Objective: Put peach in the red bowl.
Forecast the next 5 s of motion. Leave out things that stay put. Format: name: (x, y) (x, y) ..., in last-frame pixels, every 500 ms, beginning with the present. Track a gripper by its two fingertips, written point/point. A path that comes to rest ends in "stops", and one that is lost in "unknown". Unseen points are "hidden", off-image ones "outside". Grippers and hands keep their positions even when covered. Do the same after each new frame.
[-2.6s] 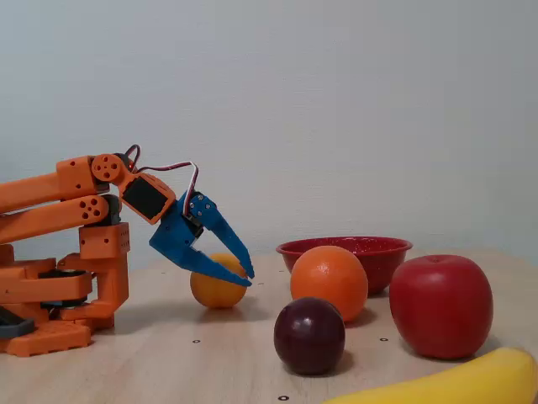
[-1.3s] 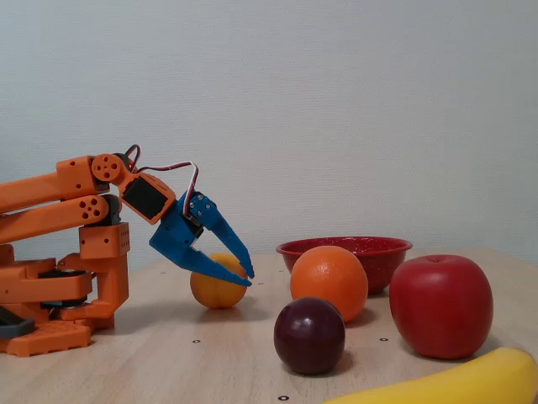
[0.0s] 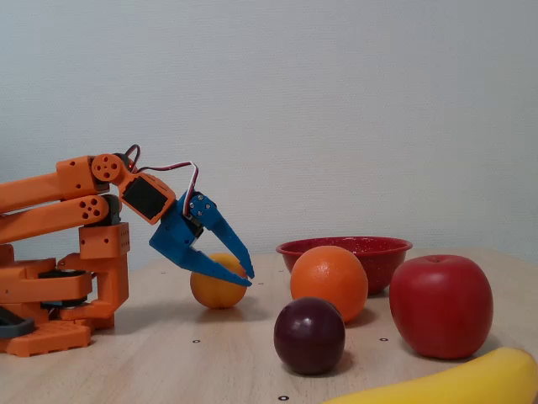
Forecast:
gripper: (242, 313)/(242, 313) (242, 313)/(242, 313) (245, 261)/(245, 261) (229, 226)/(229, 226) (196, 223)/(196, 223) (203, 213)/(207, 212) (193, 226)/(214, 220) (194, 245)/(207, 240) (193, 269)/(204, 263) (199, 284)/(207, 276) (204, 294)/(211, 286)

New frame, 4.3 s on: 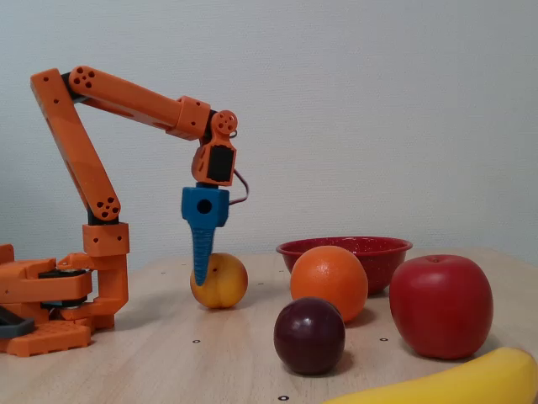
yellow-orange peach: (219, 280) (219, 280) (219, 280) (219, 280) (219, 281) (220, 283) (220, 283) (220, 282) (222, 278) (231, 253) (251, 211)
gripper: (195, 280)/(203, 274) (204, 291)/(211, 282) (204, 294)/(211, 286) (206, 299)/(213, 291) (215, 300)/(221, 289) (214, 306)/(221, 295) (215, 306)/(220, 296) (215, 307)/(219, 297) (212, 306)/(214, 296) (231, 276)/(238, 269) (235, 235)/(246, 232)

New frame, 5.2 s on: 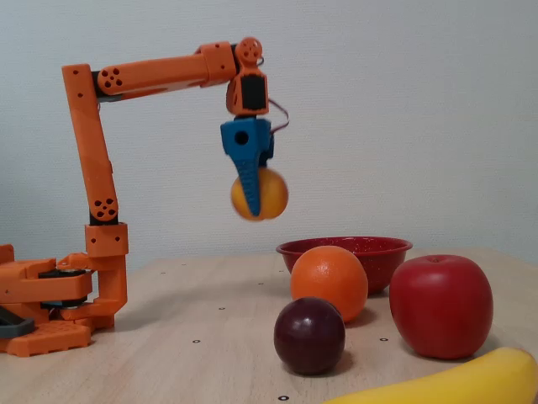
yellow-orange peach: (260, 194) (293, 202) (311, 228) (328, 253) (332, 262) (330, 262) (333, 265) stops
gripper: (254, 214)/(268, 209) (315, 217)/(330, 202) (342, 244)/(354, 226) (333, 272)/(340, 259) (333, 279)/(335, 265) (343, 227)/(345, 212) (318, 202)/(322, 196) (311, 175)/(311, 175) (304, 175)/(304, 175) (261, 198)/(261, 198) (247, 247)/(247, 247)

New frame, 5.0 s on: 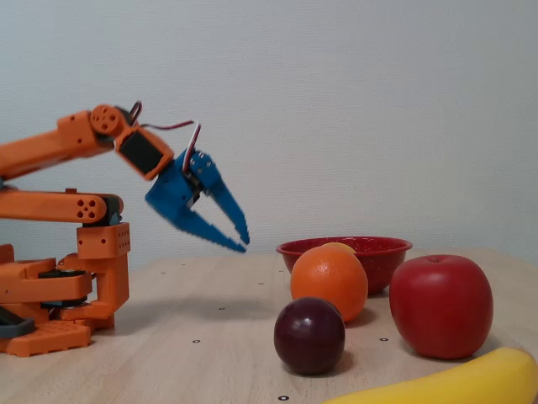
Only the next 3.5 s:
gripper: (247, 247)/(247, 247) (243, 291)/(243, 291) (253, 305)/(253, 305) (248, 311)/(248, 311) stops

